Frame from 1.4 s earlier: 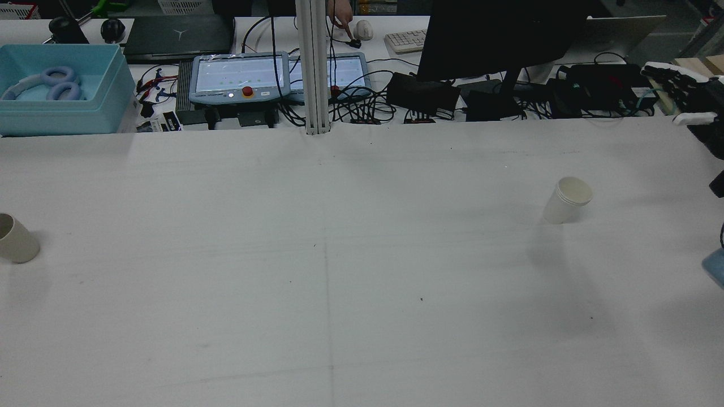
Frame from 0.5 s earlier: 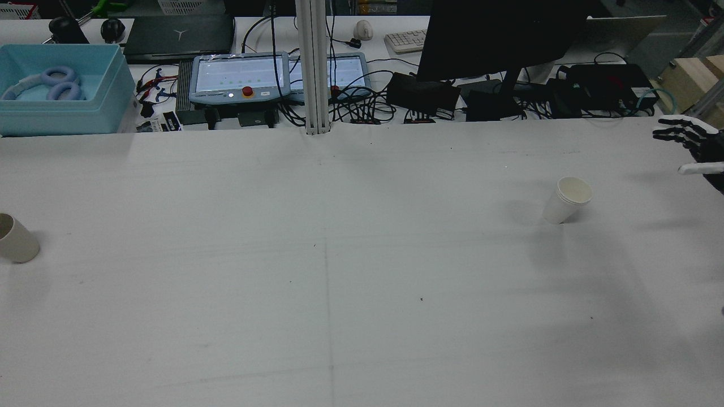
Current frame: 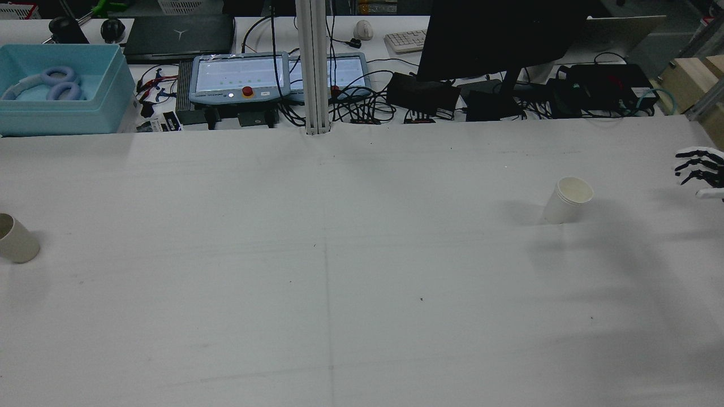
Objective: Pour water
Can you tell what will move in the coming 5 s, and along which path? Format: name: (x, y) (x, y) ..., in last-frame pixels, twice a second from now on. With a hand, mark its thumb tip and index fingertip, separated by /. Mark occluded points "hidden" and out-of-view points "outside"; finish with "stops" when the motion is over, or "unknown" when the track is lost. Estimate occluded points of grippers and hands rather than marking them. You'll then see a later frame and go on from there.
beige paper cup: (14, 239) (14, 239) (14, 239) (14, 239) (14, 237) (15, 236) (17, 235) (20, 230) (25, 222) (27, 216) (24, 216)
left robot hand: outside outside outside outside outside outside (17, 266)/(33, 216) (30, 252)/(36, 211) (42, 234)/(42, 204) (44, 227)/(44, 197) (39, 226)/(40, 198)
right robot hand: (696, 194)/(675, 154) (696, 196)/(675, 154) (696, 197)/(675, 155) (696, 198)/(674, 155) (697, 197)/(677, 154) (698, 196)/(679, 152) (700, 195)/(680, 151) (710, 190)/(688, 145) (712, 184)/(691, 140) (645, 182)/(630, 136) (604, 194)/(590, 143)

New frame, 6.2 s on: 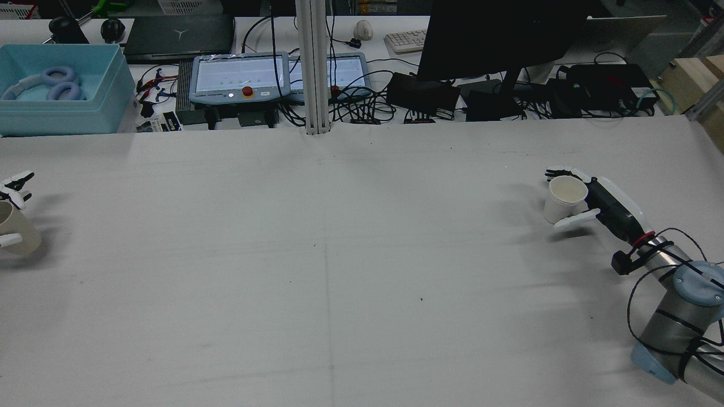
beige paper cup: (10, 228) (27, 219) (45, 209) (94, 206) (238, 227) (301, 236) (352, 243) (399, 250) (411, 253) (425, 254) (426, 253)
white paper cup: (565, 199) (586, 180) (607, 162) (630, 140) (658, 109) (620, 118) (572, 134) (528, 150) (519, 173) (496, 195) (471, 217)
left robot hand: (22, 237)/(23, 207) (41, 229)/(43, 199) (61, 221)/(63, 190) (111, 222)/(114, 191) (255, 249)/(261, 216) (317, 260)/(324, 226) (366, 268)/(375, 235) (411, 276)/(421, 242) (424, 279)/(434, 245) (439, 279)/(449, 246) (440, 279)/(446, 239)
right robot hand: (554, 226)/(546, 171) (569, 204)/(568, 156) (585, 183)/(589, 142) (602, 159)/(611, 124) (625, 130)/(634, 94) (590, 143)/(595, 105) (547, 162)/(548, 121) (508, 181)/(504, 138) (503, 201)/(492, 161) (487, 220)/(468, 183) (464, 243)/(442, 208)

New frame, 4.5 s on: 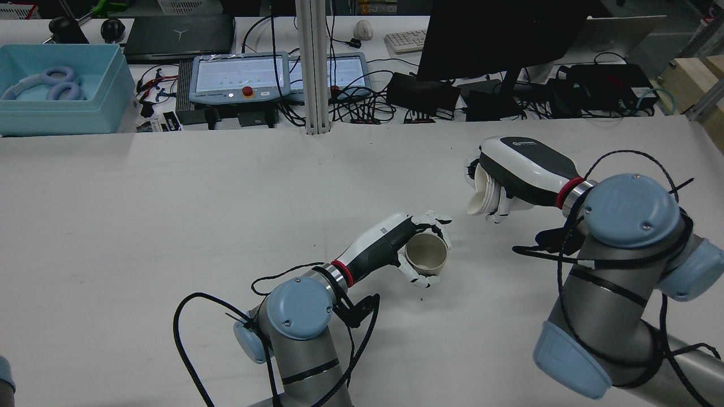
beige paper cup: (425, 254) (426, 253) (422, 236) (375, 222) (298, 220) (227, 216) (163, 209) (116, 216) (73, 227) (36, 240) (31, 241)
white paper cup: (498, 193) (472, 216) (482, 193) (588, 114) (672, 91) hidden hidden (719, 233) (716, 242) stops
left robot hand: (439, 279)/(449, 246) (440, 279)/(446, 240) (437, 261)/(444, 226) (390, 244)/(397, 212) (315, 240)/(320, 208) (243, 234)/(248, 203) (179, 225)/(184, 194) (132, 230)/(136, 199) (89, 244)/(94, 210) (51, 266)/(59, 224) (39, 271)/(55, 223)
right robot hand: (489, 218)/(469, 182) (465, 242)/(444, 207) (468, 223)/(453, 182) (546, 131)/(547, 98) (622, 100)/(628, 54) outside outside outside outside outside outside

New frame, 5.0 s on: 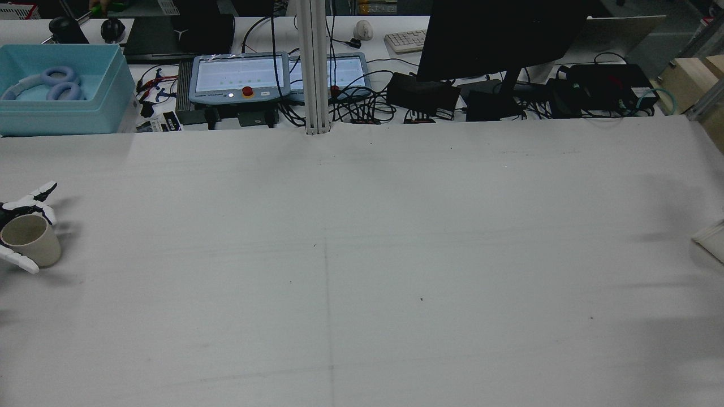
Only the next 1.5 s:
left robot hand: (37, 271)/(54, 223) (16, 261)/(29, 166) outside outside

